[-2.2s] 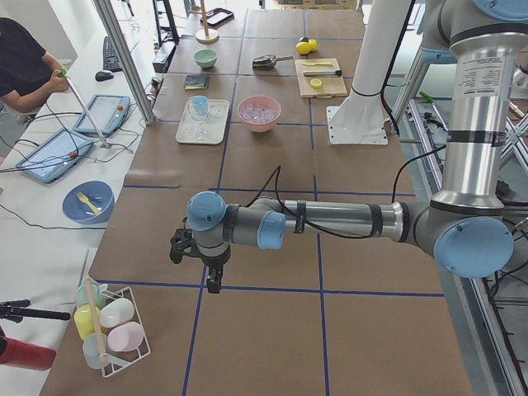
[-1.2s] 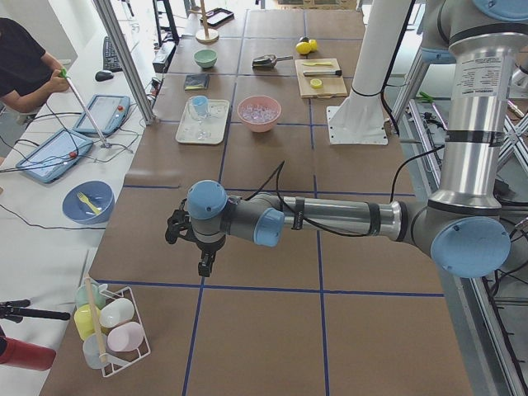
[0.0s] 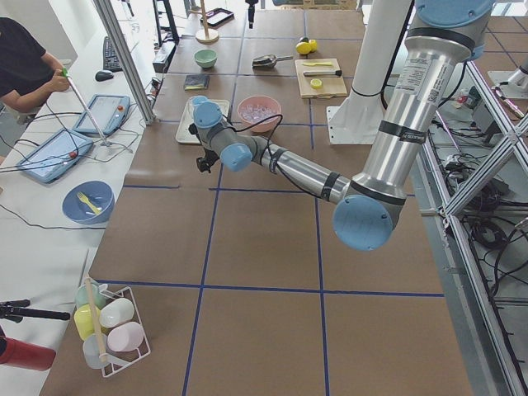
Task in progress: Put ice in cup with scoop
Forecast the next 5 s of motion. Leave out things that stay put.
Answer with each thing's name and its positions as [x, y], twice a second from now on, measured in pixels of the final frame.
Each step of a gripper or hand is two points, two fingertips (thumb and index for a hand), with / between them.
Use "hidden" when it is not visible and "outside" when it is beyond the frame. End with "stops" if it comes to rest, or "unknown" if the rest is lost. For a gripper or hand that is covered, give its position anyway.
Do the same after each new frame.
metal scoop: [268, 61] [268, 61] [268, 61] [268, 61] [268, 61] [268, 61] [268, 60] [265, 57] [256, 47] [248, 38] [239, 31]
robot's left gripper: [209, 171]/[230, 159] [222, 148]/[244, 142] [239, 135]/[259, 132] [241, 135]/[262, 131] stops
robot's right gripper: [252, 28]/[253, 23] [261, 39]/[262, 33] [271, 48]/[273, 42] [277, 58]/[279, 51] [281, 62]/[282, 54] [284, 64]/[285, 57] [285, 64]/[286, 59] [286, 62]/[286, 60] [278, 52]/[277, 50] [265, 39]/[263, 37] [258, 33]/[256, 32]

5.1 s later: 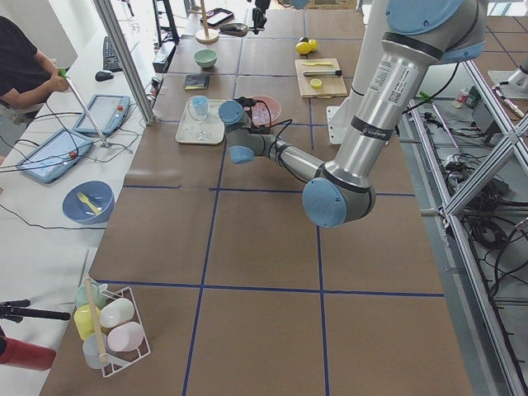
metal scoop: [238, 30] [232, 32] [236, 42] [241, 52] [247, 58] [250, 59] [253, 66] [257, 73] [259, 80] [260, 86] [262, 89]
hand on the right: [59, 70]/[64, 74] [60, 68]/[64, 73] [61, 68]/[65, 73] [63, 67]/[67, 72] [69, 64]/[72, 69] [62, 67]/[66, 72] stops
robot's left gripper: [242, 135]/[262, 135] [243, 136]/[262, 135] [243, 136]/[262, 136] [244, 136]/[263, 136] [243, 136]/[263, 135] [252, 136]/[271, 134] [256, 134]/[274, 131] stops
robot's right gripper: [257, 33]/[255, 32] [251, 35]/[250, 33] [255, 44]/[253, 42] [256, 43]/[253, 41] [260, 46]/[257, 45] [262, 43]/[258, 42] [263, 48]/[259, 47] [263, 51]/[259, 50] [263, 58]/[258, 58] [264, 59]/[260, 59] [265, 62]/[260, 62]

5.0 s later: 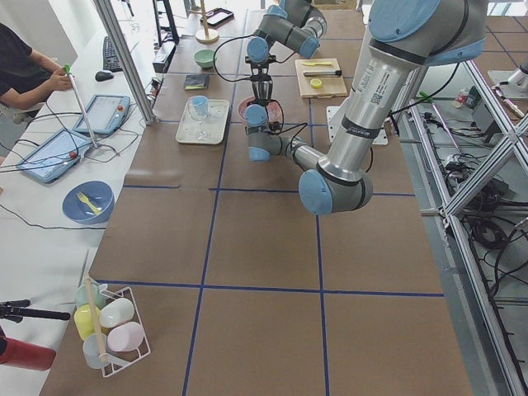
metal scoop: [262, 89] [264, 94] [264, 99] [263, 100] [261, 100] [260, 99] [259, 99] [256, 96] [251, 88] [246, 79] [234, 66]
robot's left gripper: [255, 133]/[274, 130] [255, 133]/[274, 131] [255, 135]/[273, 132] [255, 135]/[273, 132] [255, 135]/[273, 133] [254, 135]/[273, 132] [253, 135]/[272, 132] [253, 135]/[271, 132] [250, 136]/[269, 133] [242, 139]/[261, 135] [224, 143]/[243, 137]
robot's right gripper: [265, 62]/[260, 62] [266, 65]/[262, 66] [266, 73]/[262, 73] [264, 80]/[260, 80] [263, 83]/[259, 83] [262, 87]/[258, 87] [261, 90]/[257, 89] [260, 91]/[256, 91] [258, 86]/[254, 86] [252, 75]/[248, 75] [243, 64]/[240, 63]

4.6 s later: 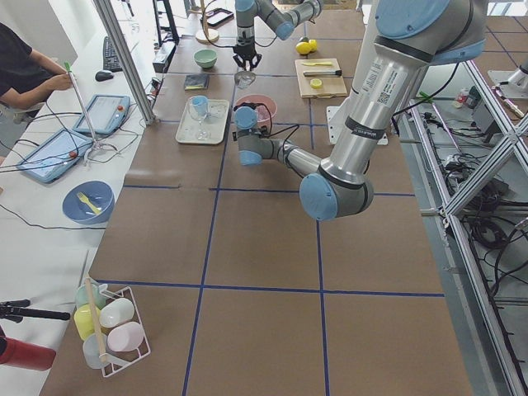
metal scoop: [245, 78] [233, 65] [220, 59] [211, 62] [205, 67] [210, 71] [215, 75] [214, 76] [212, 76] stops
robot's left gripper: [241, 139]/[260, 136] [221, 144]/[240, 138] [191, 163]/[211, 153] [172, 184]/[192, 169] [166, 201]/[185, 184] [169, 216]/[186, 197] [174, 223]/[190, 203] stops
robot's right gripper: [251, 74]/[247, 74] [242, 62]/[239, 62] [236, 55]/[233, 54] [230, 58]/[227, 56] [225, 61]/[223, 60] [229, 62]/[226, 61] [235, 62]/[232, 60] [234, 61]/[231, 59] [233, 60]/[230, 58] [230, 59]/[227, 57] [229, 58]/[226, 56]

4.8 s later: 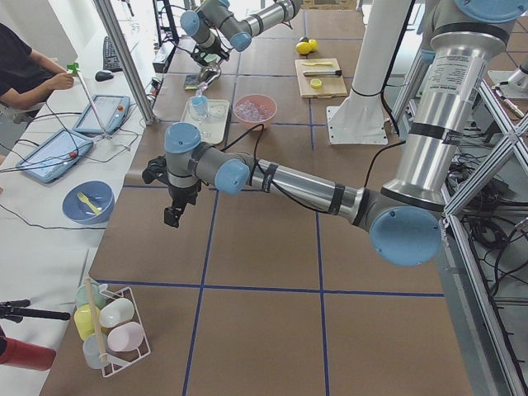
metal scoop: [209, 75] [210, 73] [211, 71] [218, 56] [225, 42] [235, 37] [244, 36] [252, 45] [258, 50] [261, 53] [263, 55]
robot's left gripper: [176, 225]/[192, 205] [175, 225]/[192, 204] [176, 225]/[192, 204] [176, 225]/[192, 205] [185, 232]/[199, 210] [200, 255]/[210, 230] [208, 272]/[216, 245] stops
robot's right gripper: [229, 59]/[226, 57] [228, 58]/[225, 56] [231, 56]/[228, 54] [237, 47]/[235, 45] [247, 38]/[246, 36] [258, 35]/[257, 33] [264, 39]/[263, 37] [271, 51]/[271, 49] [277, 57]/[278, 55] [282, 57]/[282, 55] [283, 59]/[284, 53]

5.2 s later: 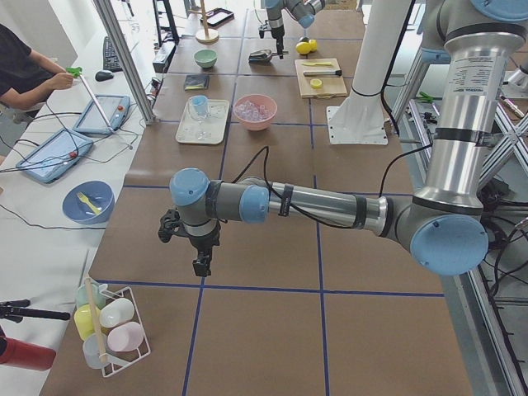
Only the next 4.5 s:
robot's left gripper: [208, 273]/[216, 246] [207, 272]/[216, 244] [211, 280]/[221, 252] [230, 295]/[237, 266] [224, 292]/[231, 262] [221, 291]/[227, 261] stops
robot's right gripper: [282, 58]/[283, 49] [269, 38]/[268, 30] [266, 18]/[263, 11] [268, 12]/[266, 5] [270, 10]/[268, 4] [269, 7]/[268, 1] [269, 1]/outside stops

